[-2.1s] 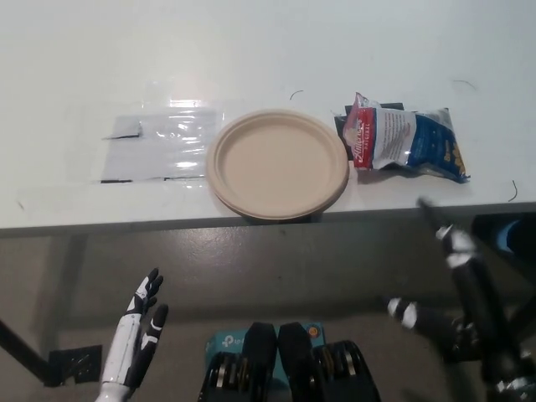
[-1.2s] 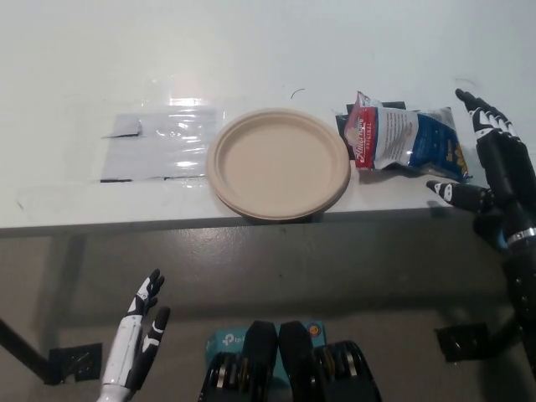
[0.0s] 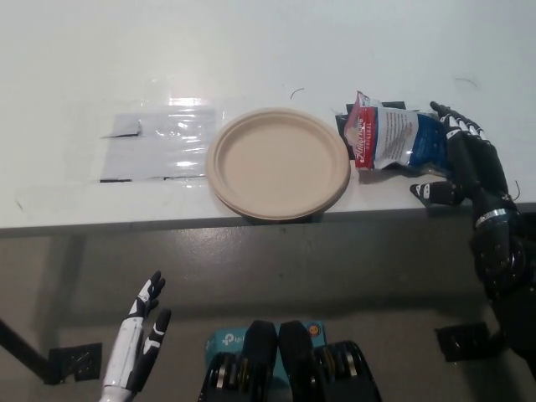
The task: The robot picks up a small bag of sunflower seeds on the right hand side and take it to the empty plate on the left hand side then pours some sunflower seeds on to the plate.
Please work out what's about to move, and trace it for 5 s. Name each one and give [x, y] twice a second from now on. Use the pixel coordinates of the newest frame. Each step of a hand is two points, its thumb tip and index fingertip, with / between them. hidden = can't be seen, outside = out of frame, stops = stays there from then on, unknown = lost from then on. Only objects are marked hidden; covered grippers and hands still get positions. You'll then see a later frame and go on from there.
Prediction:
red, white and blue sunflower seed bag: [405, 139] [405, 139] [405, 139] [405, 138] [407, 136] [410, 131] [409, 119] [394, 104] [371, 92] [350, 83] [333, 99]
right robot hand: [412, 188]/[432, 104] [408, 184]/[430, 105] [400, 178]/[421, 99] [392, 168]/[420, 100] [398, 161]/[423, 109] [413, 149]/[426, 116] [407, 143]/[426, 95] [390, 129]/[410, 70] [375, 116]/[381, 59] [364, 105]/[363, 43] [353, 118]/[343, 49]

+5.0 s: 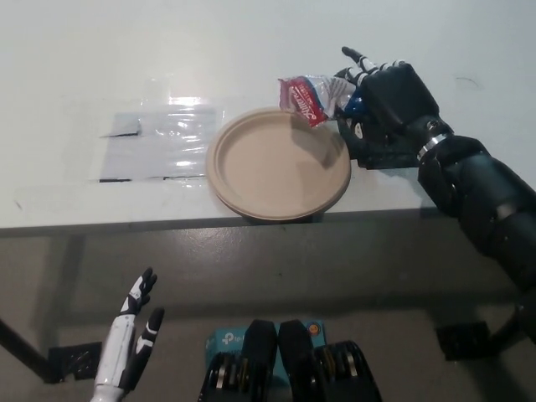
red, white and blue sunflower seed bag: [333, 99] [326, 117] [319, 130] [320, 138] [332, 130] [339, 121] [338, 118] [336, 113] [332, 104] [328, 92] [331, 93]
left robot hand: [160, 309]/[151, 269] [159, 302]/[150, 260] [159, 300]/[150, 258] [158, 298]/[149, 257] [158, 298]/[149, 256] [159, 298]/[149, 256] [159, 298]/[150, 256] stops
right robot hand: [353, 118]/[343, 49] [346, 133]/[331, 81] [339, 144]/[322, 110] [341, 150]/[319, 117] [350, 140]/[329, 110] [355, 132]/[334, 106] [353, 128]/[329, 107] [352, 122]/[327, 103] [348, 114]/[323, 94] [343, 102]/[319, 82] [346, 104]/[322, 83]

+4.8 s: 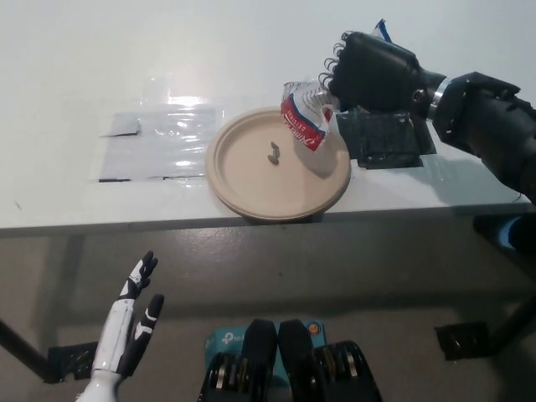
red, white and blue sunflower seed bag: [331, 90] [332, 99] [331, 120] [337, 113] [338, 100] [335, 99] [335, 100] [333, 92] [349, 92] [387, 86] [406, 81]
left robot hand: [160, 296]/[151, 252] [161, 296]/[152, 253] [161, 296]/[152, 253] [161, 297]/[152, 254] [161, 297]/[152, 254] [161, 296]/[152, 253] [161, 296]/[152, 253] [161, 296]/[152, 253] [160, 300]/[151, 256] [156, 307]/[148, 265] [153, 314]/[144, 272]
right robot hand: [346, 100]/[322, 80] [346, 110]/[322, 89] [345, 131]/[322, 110] [350, 124]/[327, 103] [352, 114]/[328, 91] [348, 113]/[325, 88] [348, 114]/[324, 89] [348, 104]/[327, 73] [363, 106]/[351, 47] [401, 97]/[398, 37] [420, 88]/[423, 35]

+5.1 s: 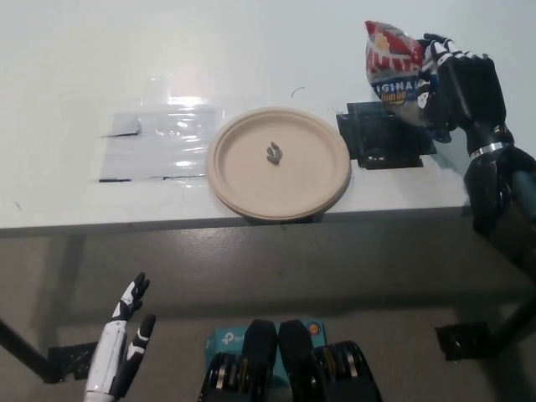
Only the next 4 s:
red, white and blue sunflower seed bag: [408, 80] [411, 99] [399, 116] [388, 120] [375, 121] stops
left robot hand: [152, 316]/[142, 274] [148, 315]/[138, 273] [145, 314]/[136, 272] [145, 314]/[136, 273] [144, 313]/[135, 272] [144, 306]/[135, 265] [155, 289]/[146, 248] [173, 271]/[167, 229] [183, 282]/[177, 238]
right robot hand: [422, 86]/[425, 36] [422, 109]/[422, 74] [415, 160]/[429, 100] [396, 170]/[405, 108] [381, 174]/[381, 105] [400, 191]/[411, 112] [406, 257]/[436, 150] [375, 305]/[421, 208] [370, 334]/[414, 242]

